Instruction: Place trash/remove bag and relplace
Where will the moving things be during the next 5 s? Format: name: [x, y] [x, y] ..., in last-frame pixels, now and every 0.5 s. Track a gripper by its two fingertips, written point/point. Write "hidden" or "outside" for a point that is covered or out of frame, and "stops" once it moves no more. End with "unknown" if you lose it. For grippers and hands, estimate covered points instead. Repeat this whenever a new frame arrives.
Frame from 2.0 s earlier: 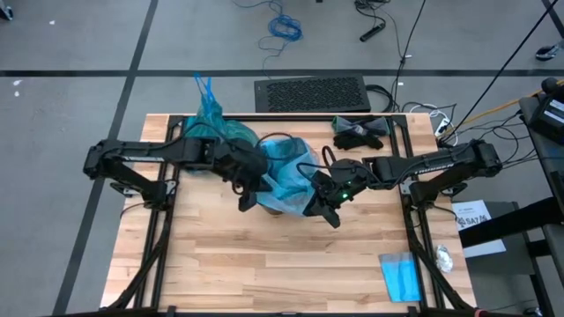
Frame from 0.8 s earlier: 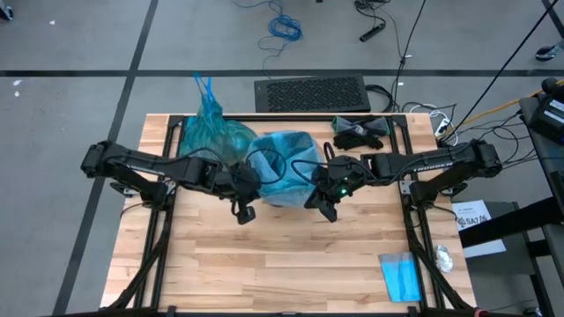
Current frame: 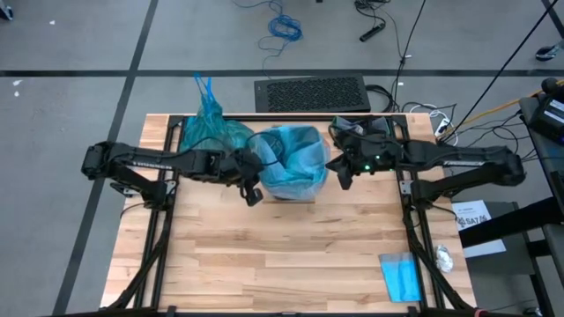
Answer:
black trash bin: [292, 166] [291, 163] [290, 164] [290, 164] [291, 165] [291, 165] [290, 165] [290, 165] [292, 165] [290, 163] [279, 167]
light blue bin liner: [292, 162] [291, 159] [290, 160] [290, 160] [291, 159] [291, 159] [290, 160] [290, 160] [292, 159] [290, 161] [278, 166]
robot's left gripper: [263, 178]/[263, 178] [266, 177]/[266, 177] [250, 168]/[250, 168] [256, 165]/[256, 165] [266, 177]/[266, 177] [266, 185]/[266, 185] [257, 186]/[257, 186] [259, 176]/[259, 176] [265, 174]/[265, 174] [269, 188]/[269, 188] [266, 195]/[266, 195]
robot's right gripper: [328, 166]/[328, 166] [321, 169]/[321, 169] [321, 169]/[321, 169] [321, 169]/[321, 169] [319, 172]/[319, 172] [320, 169]/[320, 169] [328, 173]/[328, 173] [313, 187]/[313, 187] [305, 184]/[305, 184] [300, 191]/[300, 191] [296, 195]/[296, 195]

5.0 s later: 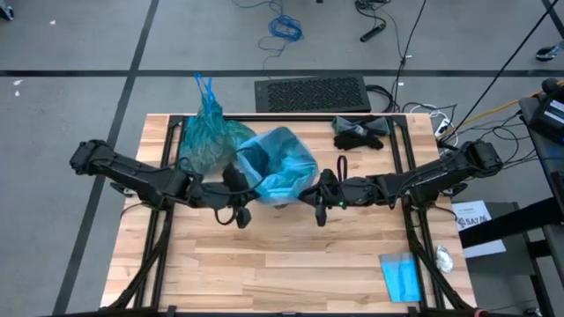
black trash bin: [279, 167] [296, 158] [299, 153] [299, 152] [297, 152] [291, 155] [284, 158] stops
light blue bin liner: [278, 166] [275, 171] [278, 164] [279, 162] [281, 158] stops
robot's left gripper: [266, 195]/[266, 195] [263, 197]/[263, 198] [268, 192]/[268, 192] [278, 160]/[278, 160] [298, 144]/[298, 144] [303, 145]/[303, 145] [306, 161]/[306, 161] [288, 154]/[288, 154] [262, 155]/[262, 155] [249, 169]/[249, 169] [253, 171]/[254, 171]
robot's right gripper: [296, 195]/[296, 195] [302, 197]/[302, 197] [312, 180]/[312, 180] [335, 130]/[335, 130] [323, 134]/[323, 134] [317, 150]/[317, 150] [312, 170]/[312, 170] [334, 159]/[334, 159] [319, 142]/[319, 142] [314, 140]/[314, 140] [312, 142]/[312, 142]

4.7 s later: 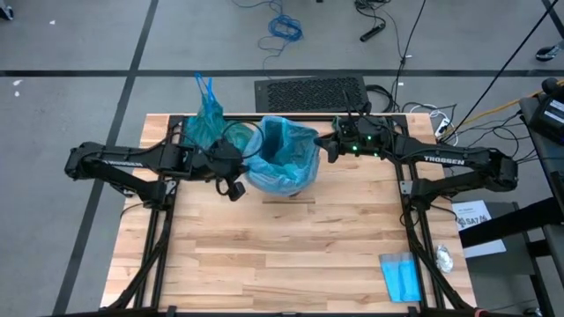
black trash bin: [283, 158] [284, 158] [286, 157] [288, 157] [288, 158] [290, 157] [291, 157] [292, 158] [294, 158] [299, 158] [303, 158]
light blue bin liner: [282, 156] [283, 156] [286, 155] [288, 155] [288, 157] [290, 155] [291, 155] [292, 156] [294, 156] [300, 157] [304, 157]
robot's left gripper: [250, 170]/[250, 170] [251, 174]/[251, 175] [258, 175]/[258, 175] [259, 174]/[259, 174] [270, 180]/[270, 180] [278, 182]/[278, 183] [268, 190]/[268, 190] [272, 182]/[272, 182] [282, 186]/[282, 186] [281, 201]/[281, 201] [263, 188]/[263, 189]
robot's right gripper: [314, 141]/[314, 141] [312, 142]/[312, 142] [313, 144]/[313, 144] [326, 149]/[326, 149] [314, 166]/[314, 166] [321, 160]/[321, 160] [327, 148]/[327, 148] [295, 144]/[295, 144] [282, 154]/[282, 154] [289, 163]/[289, 163] [296, 164]/[296, 164]

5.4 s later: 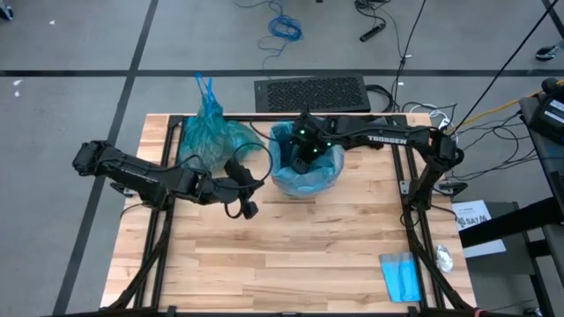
robot's left gripper: [264, 183]/[264, 183] [264, 182]/[264, 182] [265, 169]/[266, 169] [265, 164]/[265, 164] [278, 167]/[278, 167] [273, 166]/[273, 166] [267, 166]/[267, 166] [267, 166]/[267, 166] [264, 167]/[264, 167] [258, 178]/[258, 178] [258, 189]/[258, 189]
robot's right gripper: [296, 160]/[296, 160] [302, 146]/[302, 146] [330, 137]/[330, 137] [340, 153]/[340, 153] [334, 166]/[334, 166] [339, 163]/[339, 163] [342, 134]/[342, 134] [331, 135]/[331, 135] [340, 135]/[340, 135] [356, 147]/[356, 147] [358, 176]/[358, 176]

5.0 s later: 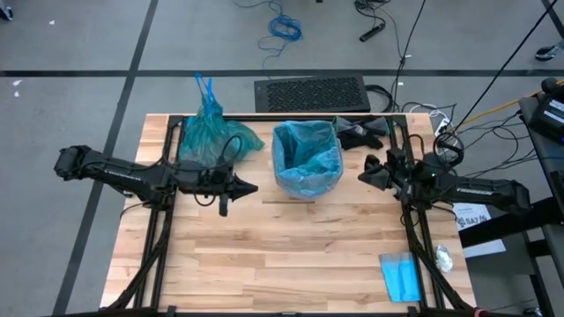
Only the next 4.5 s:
robot's left gripper: [258, 189]/[258, 189] [247, 197]/[247, 198] [240, 200]/[240, 200] [229, 190]/[229, 190] [223, 177]/[223, 177] stops
robot's right gripper: [358, 176]/[358, 176] [348, 186]/[348, 186] [346, 187]/[346, 187] [351, 183]/[351, 183] [352, 174]/[352, 174] stops

